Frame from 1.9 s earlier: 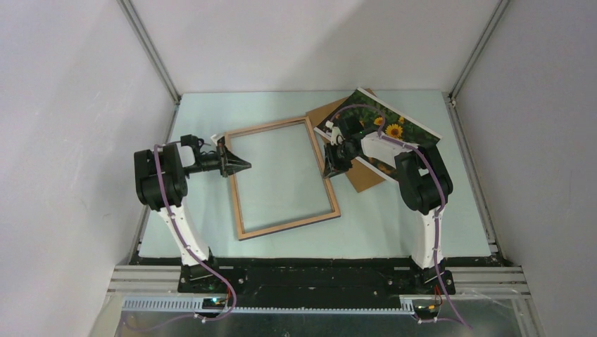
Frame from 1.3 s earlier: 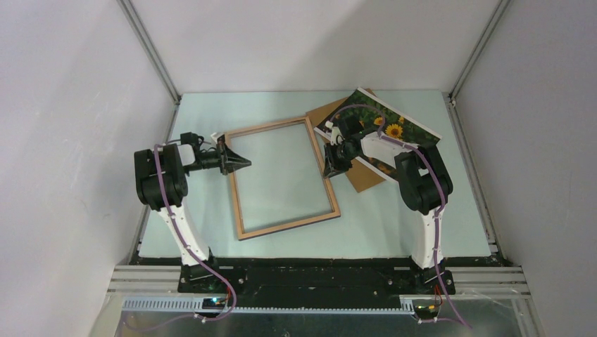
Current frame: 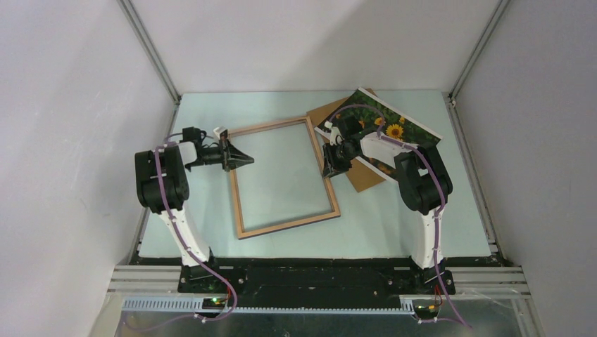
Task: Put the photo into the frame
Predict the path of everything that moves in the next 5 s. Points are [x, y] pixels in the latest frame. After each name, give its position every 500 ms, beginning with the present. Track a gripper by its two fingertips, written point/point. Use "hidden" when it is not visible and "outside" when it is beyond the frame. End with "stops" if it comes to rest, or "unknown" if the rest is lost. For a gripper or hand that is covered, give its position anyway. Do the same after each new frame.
robot's left gripper: [254, 160]/[254, 160] [255, 161]/[255, 161] [256, 166]/[256, 162] [255, 168]/[256, 162] [255, 170]/[257, 163] [253, 174]/[256, 166] [251, 178]/[254, 170] [248, 180]/[253, 171] [245, 183]/[251, 171] [241, 184]/[249, 171] [238, 184]/[247, 172]

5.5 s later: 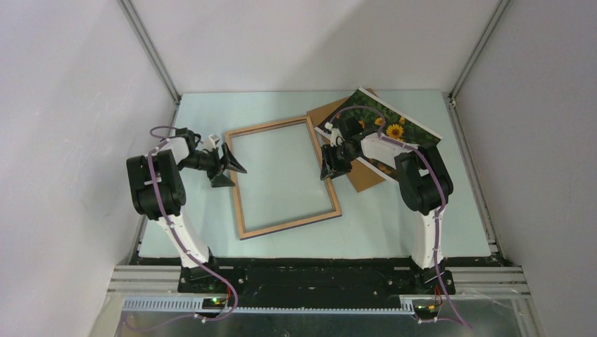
wooden picture frame: [279, 175] [279, 175] [279, 175] [279, 175] [279, 175] [278, 176] [272, 177] [267, 177] stops
robot's left gripper: [235, 184]/[246, 172] [235, 184]/[247, 172] [237, 182]/[250, 171] [239, 182]/[251, 171] [233, 175]/[247, 166] [220, 170]/[237, 165] [215, 178]/[233, 173] [205, 183]/[225, 179] [203, 181]/[223, 177] [201, 165]/[226, 165] [214, 169]/[237, 171]
robot's right gripper: [322, 178]/[330, 177] [322, 178]/[330, 177] [322, 177]/[330, 176] [322, 178]/[331, 177] [324, 176]/[332, 175] [324, 183]/[332, 182] [314, 196]/[322, 194] [308, 193]/[315, 191] [323, 168]/[334, 166] [384, 148]/[402, 150] [411, 162]/[426, 170]

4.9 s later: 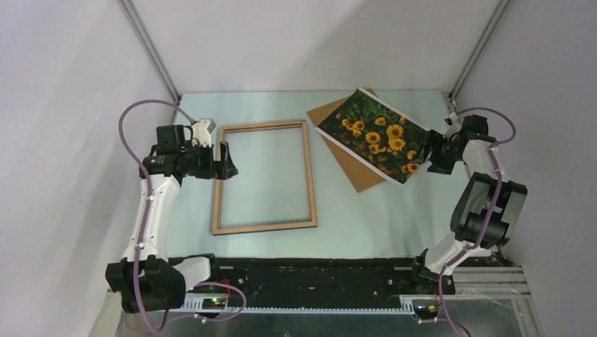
sunflower photo: [379, 134] [379, 134] [372, 132] [370, 131] [369, 129] [365, 128] [361, 128] [364, 128] [362, 126] [362, 126] [364, 131]
robot's left gripper: [213, 169]/[237, 171] [222, 167]/[243, 168] [228, 167]/[248, 167] [233, 169]/[252, 169] [239, 164]/[258, 165] [253, 153]/[272, 156] [311, 138]/[329, 155] [355, 139]/[372, 160] [363, 146]/[377, 165] [371, 150]/[375, 157] [375, 151]/[375, 151]
robot's right gripper: [411, 161]/[426, 169] [404, 170]/[416, 179] [395, 165]/[403, 173] [396, 172]/[396, 172] [398, 160]/[398, 160] [380, 148]/[380, 148] [373, 149]/[373, 149] [379, 148]/[379, 148] [384, 146]/[384, 146] [385, 147]/[385, 147] [386, 143]/[395, 149]

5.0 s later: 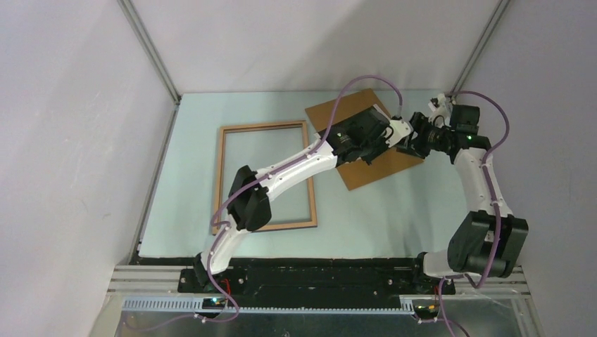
sunflower photo: [364, 131] [368, 132] [361, 129] [330, 156] [313, 168] [297, 168] [286, 168] [276, 169] [270, 168] [276, 168] [275, 169]
robot's left gripper: [376, 151]/[376, 151] [370, 144]/[370, 144] [341, 125]/[341, 125] [301, 147]/[301, 147] [279, 155]/[279, 155] [261, 142]/[261, 142] [243, 158]/[243, 158] [231, 164]/[231, 164] [222, 145]/[226, 148] [219, 131]/[242, 149] [217, 124]/[241, 142]
robot's right gripper: [387, 142]/[397, 149] [405, 143]/[418, 146] [408, 140]/[424, 137] [383, 144]/[395, 131] [350, 165]/[354, 149] [340, 159]/[340, 158] [322, 161]/[322, 161] [310, 155]/[310, 155] [300, 140]/[300, 140] [306, 142]/[306, 142] [303, 143]/[303, 143]

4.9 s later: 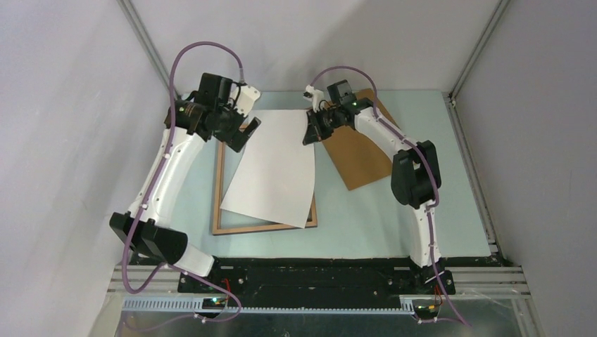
robot's right gripper: [304, 143]/[304, 143] [306, 145]/[306, 145] [310, 146]/[310, 146] [304, 145]/[304, 145] [297, 145]/[297, 145] [293, 149]/[297, 147] [292, 150]/[301, 145] [295, 148]/[296, 148] stops

